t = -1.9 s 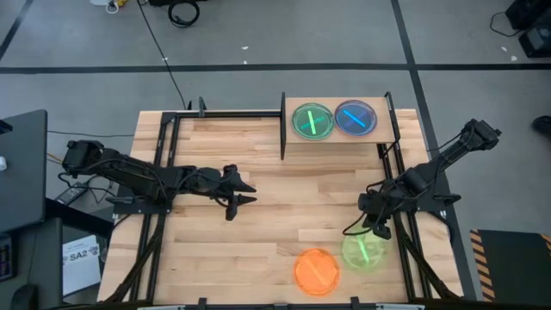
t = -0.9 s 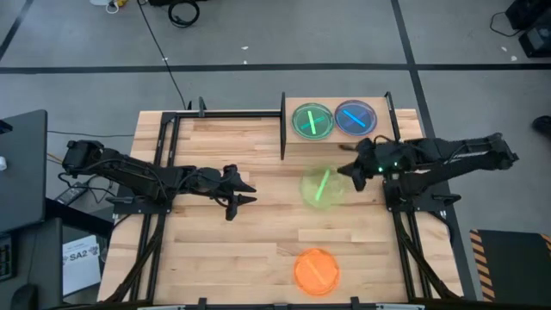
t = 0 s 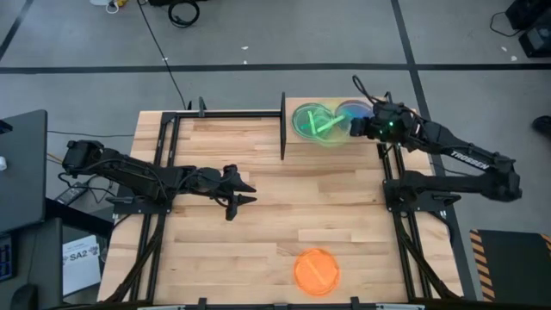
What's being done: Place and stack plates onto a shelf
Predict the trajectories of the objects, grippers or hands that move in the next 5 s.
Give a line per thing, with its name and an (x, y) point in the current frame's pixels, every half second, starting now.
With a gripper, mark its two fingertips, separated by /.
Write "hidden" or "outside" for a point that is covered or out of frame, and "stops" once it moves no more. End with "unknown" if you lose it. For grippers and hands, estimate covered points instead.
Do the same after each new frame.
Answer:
translucent green plate: (331, 124) (347, 115) (358, 113) (357, 116) stops
robot's right gripper: (351, 122)/(351, 122) (372, 122)/(372, 122) (381, 121)/(381, 121) (378, 122)/(378, 122) (376, 123)/(377, 123) (378, 122)/(378, 122) (377, 121)/(380, 122) (376, 120)/(383, 123) (375, 120)/(383, 123) (360, 134)/(368, 136) (349, 154)/(356, 154)

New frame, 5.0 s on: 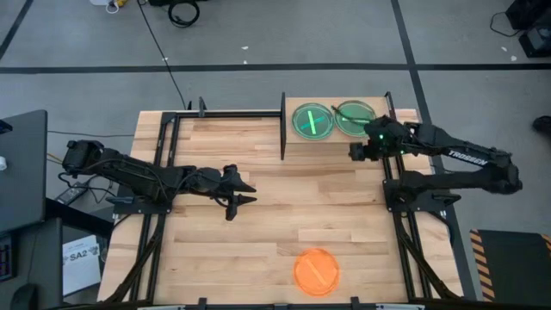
robot's right gripper: (349, 154)/(356, 154) (323, 198)/(327, 194) (318, 238)/(320, 231) (321, 250)/(323, 243) (322, 254)/(324, 246) (321, 256)/(322, 248) (323, 258)/(324, 252) (322, 256)/(322, 251) (319, 259)/(320, 253) stops

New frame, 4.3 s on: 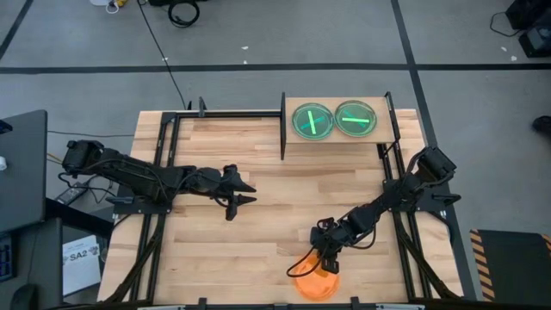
translucent orange plate: (315, 276) (311, 275) (307, 274) (305, 271) (307, 262) (307, 252) (299, 228) (295, 193) (302, 158) (311, 128) (315, 115)
robot's left gripper: (256, 191)/(257, 199) (256, 191)/(257, 199) (257, 190)/(257, 198) (243, 181)/(242, 190) (214, 174)/(213, 184) (195, 173)/(193, 182) (209, 180)/(207, 189) (214, 183)/(213, 192) stops
robot's right gripper: (319, 258)/(319, 255) (319, 257)/(319, 256) (312, 257)/(312, 257) (309, 250)/(309, 250) (308, 244)/(308, 244) (307, 232)/(307, 232) (301, 208)/(301, 208) (299, 171)/(299, 171) (307, 139)/(307, 139) (321, 109)/(321, 109) (325, 94)/(325, 94)

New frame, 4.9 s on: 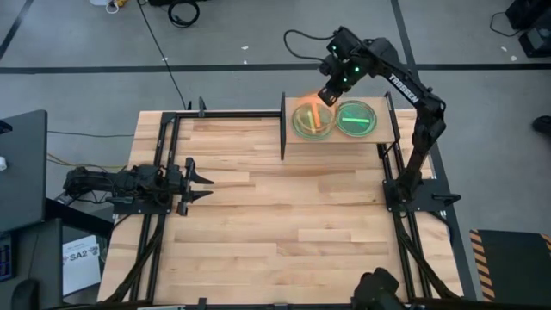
robot's right gripper: (327, 96)/(327, 96) (324, 93)/(324, 93) (321, 101)/(321, 101) (322, 101)/(323, 100) (322, 101)/(324, 99) (321, 102)/(326, 97) (325, 107)/(330, 102) (332, 114)/(333, 113) (346, 121)/(346, 120) (349, 133)/(349, 133) (344, 153)/(344, 152)

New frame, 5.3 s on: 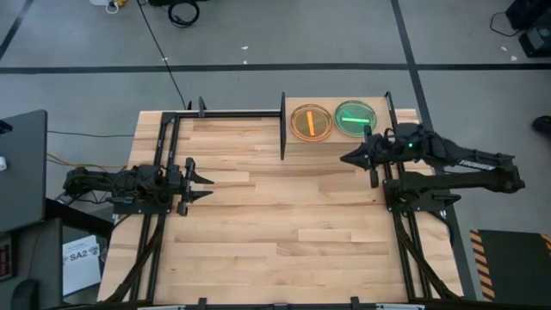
robot's right gripper: (340, 159)/(340, 159) (339, 170)/(339, 169) stops

